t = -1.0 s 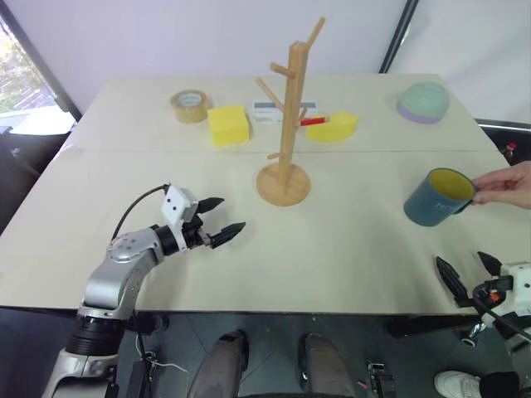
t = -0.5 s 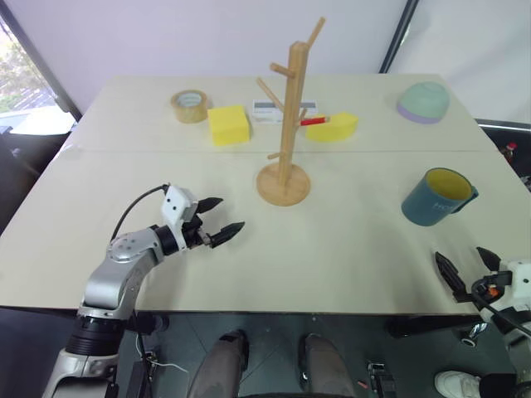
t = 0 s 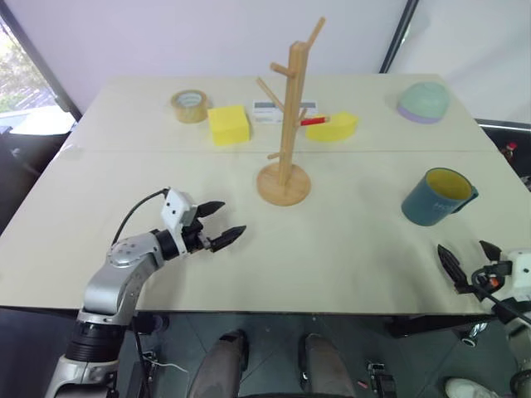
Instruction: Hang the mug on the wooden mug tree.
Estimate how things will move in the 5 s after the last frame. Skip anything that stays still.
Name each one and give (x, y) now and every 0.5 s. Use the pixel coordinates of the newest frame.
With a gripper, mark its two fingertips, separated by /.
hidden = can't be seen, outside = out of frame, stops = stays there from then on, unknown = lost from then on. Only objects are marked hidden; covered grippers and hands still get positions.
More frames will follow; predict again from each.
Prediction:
teal mug with yellow interior: (436, 197) (436, 197) (434, 195) (426, 192) (427, 196) (370, 184) (330, 158) (316, 149) (306, 145) (298, 148) (303, 146)
left gripper: (225, 202)/(246, 226) (268, 212)/(284, 248) (287, 219)/(301, 261) (284, 220)/(298, 263) (284, 220)/(297, 262) (241, 194)/(259, 227) (236, 180)/(256, 213) (232, 176)/(253, 209) (233, 174)/(254, 207) (233, 174)/(254, 206) (210, 175)/(235, 199)
right gripper: (438, 244)/(480, 240) (458, 220)/(498, 225) (444, 205)/(481, 206) (439, 199)/(468, 193) (451, 191)/(456, 187) (392, 158)/(396, 152) (352, 129)/(354, 123) (337, 121)/(340, 116) (324, 117)/(327, 112) (309, 122)/(318, 111) (348, 137)/(371, 118)

